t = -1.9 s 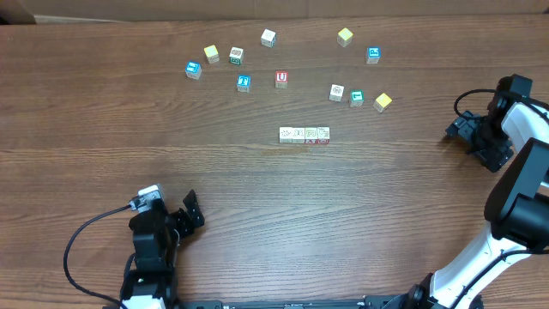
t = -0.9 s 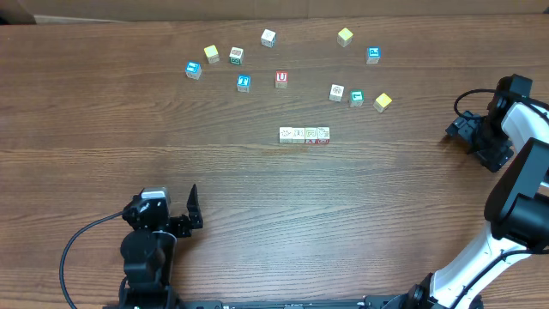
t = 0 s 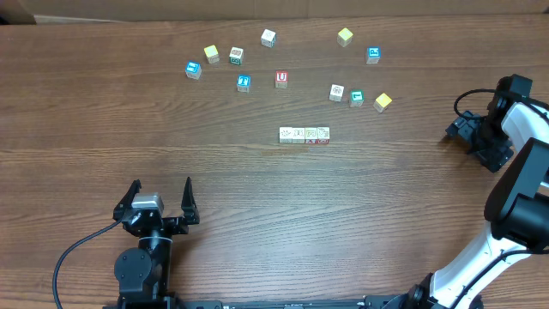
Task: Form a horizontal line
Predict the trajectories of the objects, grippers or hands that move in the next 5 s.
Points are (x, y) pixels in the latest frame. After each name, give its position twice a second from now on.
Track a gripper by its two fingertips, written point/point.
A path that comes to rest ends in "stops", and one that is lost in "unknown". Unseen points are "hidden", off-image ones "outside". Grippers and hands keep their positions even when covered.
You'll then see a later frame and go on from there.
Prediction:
robot's right gripper: (453, 137)/(484, 162) (453, 137)/(484, 162) (453, 137)/(484, 162) (453, 137)/(484, 162) (453, 137)/(484, 162) (453, 137)/(484, 162) (453, 137)/(484, 162) (434, 131)/(467, 153) (390, 93)/(429, 108) (395, 70)/(441, 85) (382, 151)/(425, 163)

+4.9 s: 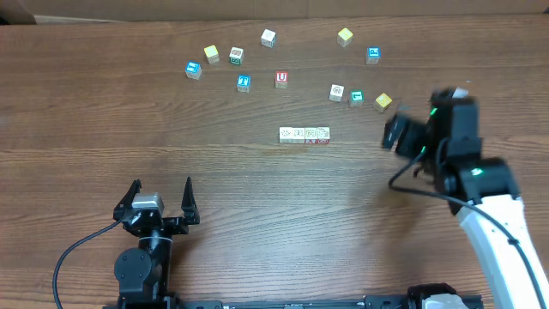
robot's right gripper: (388, 128)/(432, 142) (372, 197)/(414, 205) (358, 169)/(398, 164) (355, 180)/(394, 170) (354, 188)/(392, 177) (355, 196)/(393, 185) (359, 188)/(399, 175) (362, 185)/(403, 171) (365, 183)/(408, 168) stops

